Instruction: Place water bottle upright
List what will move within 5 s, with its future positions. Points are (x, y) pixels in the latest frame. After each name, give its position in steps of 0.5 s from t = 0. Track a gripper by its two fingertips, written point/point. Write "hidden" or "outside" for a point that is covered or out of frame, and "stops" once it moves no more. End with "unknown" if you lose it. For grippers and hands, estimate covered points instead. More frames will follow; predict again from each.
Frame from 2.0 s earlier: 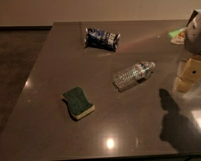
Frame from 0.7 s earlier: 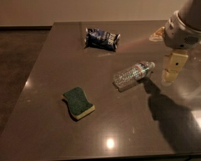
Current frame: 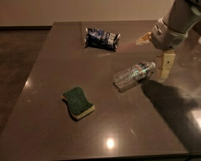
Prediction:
clear plastic water bottle: (133, 74) (133, 74) (133, 74) (133, 74) (133, 74) (132, 70) (131, 64) (132, 56) (133, 48) (134, 45) (134, 44)
robot gripper: (136, 43)/(161, 81) (130, 49)/(158, 83) (127, 55)/(155, 85) (127, 61)/(149, 85) (130, 66)/(142, 81) (130, 61)/(141, 76) (130, 54)/(142, 68) (130, 47)/(142, 60) (129, 40)/(143, 52) (130, 37)/(145, 49) (129, 35)/(144, 47)

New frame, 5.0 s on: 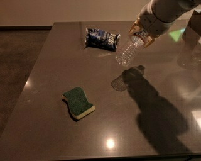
clear plastic water bottle: (134, 44) (134, 43) (133, 42) (131, 40) (130, 40) (129, 41) (128, 42) (129, 41) (129, 42) (128, 46) (128, 49)
robot gripper: (129, 35)/(144, 47) (129, 35)/(144, 46) (126, 34)/(142, 44) (124, 34)/(139, 43) (122, 36)/(136, 41) (121, 38)/(132, 40) (119, 40)/(129, 39) (120, 41)/(132, 36) (120, 43)/(133, 37) (120, 46)/(133, 39) (120, 48)/(133, 41)

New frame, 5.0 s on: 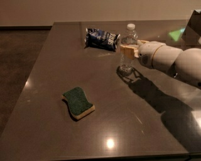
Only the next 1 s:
robot gripper: (120, 48)/(133, 41) (120, 49)/(134, 43) (117, 52)/(134, 44)

